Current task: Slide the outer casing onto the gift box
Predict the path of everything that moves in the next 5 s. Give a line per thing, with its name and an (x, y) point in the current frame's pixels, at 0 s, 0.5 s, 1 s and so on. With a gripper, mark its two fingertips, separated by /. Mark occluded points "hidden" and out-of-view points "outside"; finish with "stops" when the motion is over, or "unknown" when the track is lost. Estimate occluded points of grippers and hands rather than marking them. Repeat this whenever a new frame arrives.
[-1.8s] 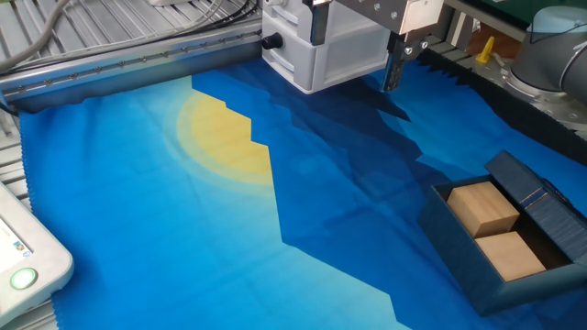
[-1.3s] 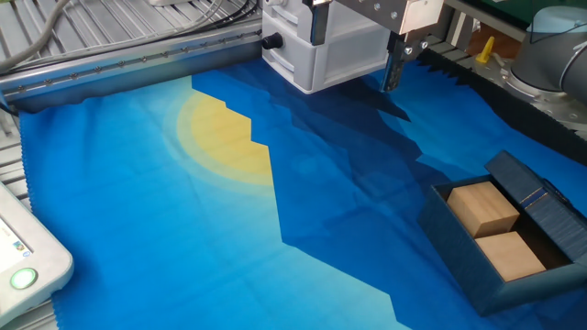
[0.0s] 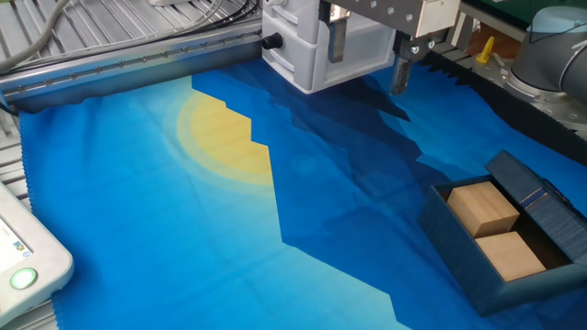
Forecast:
gripper: (371, 71)/(366, 68) (372, 71)/(367, 69) (372, 71)/(367, 69) (372, 71)/(367, 69) (371, 71)/(367, 68) (377, 70)/(373, 67) (397, 73)/(391, 71) (436, 95)/(429, 93) (481, 113)/(475, 112) (523, 120)/(517, 119) (540, 124)/(533, 124)

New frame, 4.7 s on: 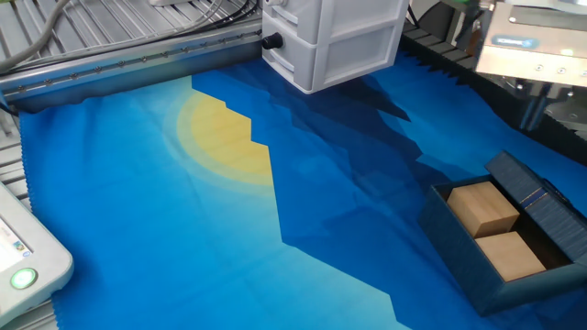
gripper: (530, 121)/(523, 120) (550, 128)/(543, 127) (559, 133)/(553, 133) (548, 135)/(542, 135) (524, 133)/(518, 132) (567, 146)/(561, 145) outside outside outside outside outside

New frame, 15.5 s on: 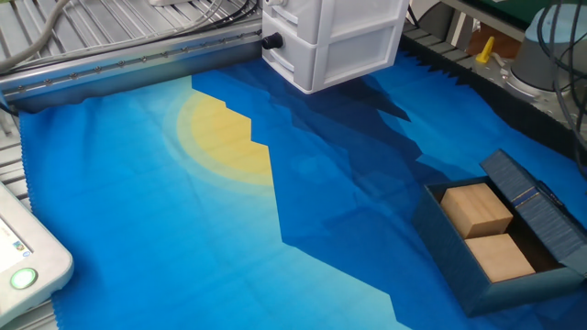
dark blue gift box lid with ribbon: (545, 214) (545, 214) (534, 218) (522, 223) (510, 226) (503, 227) (493, 228) stops
dark blue gift box base: (491, 242) (491, 242) (478, 244) (469, 245) stops
wooden cube: (476, 212) (476, 212) (462, 214) (450, 215) (445, 216) stops
wooden cube: (496, 265) (496, 265) (479, 267) (467, 268) (461, 270) stops
gripper: outside outside outside outside (582, 230)/(579, 230) (570, 224)/(567, 224) (560, 222)/(556, 222) (557, 214)/(553, 213) (549, 199)/(545, 198) (582, 211)/(577, 211) (574, 218)/(570, 218)

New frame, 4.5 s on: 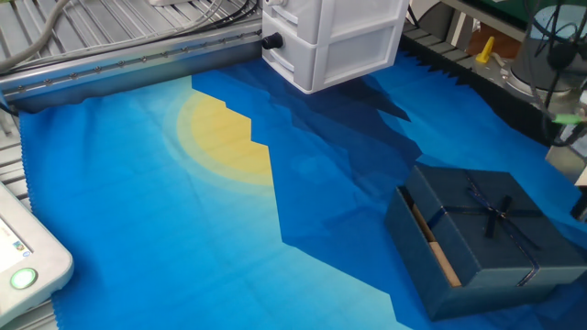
dark blue gift box lid with ribbon: (491, 229) (491, 229) (486, 232) (480, 235) (475, 237) (471, 238) (468, 239) stops
gripper: (583, 213)/(578, 213) (574, 219)/(569, 219) (565, 226)/(560, 226) (549, 220)/(544, 220) (539, 216)/(534, 215) (537, 214)/(532, 213) (533, 216)/(528, 215) (560, 226)/(554, 226) (566, 236)/(561, 236) (567, 239)/(562, 238) (556, 233)/(551, 232)

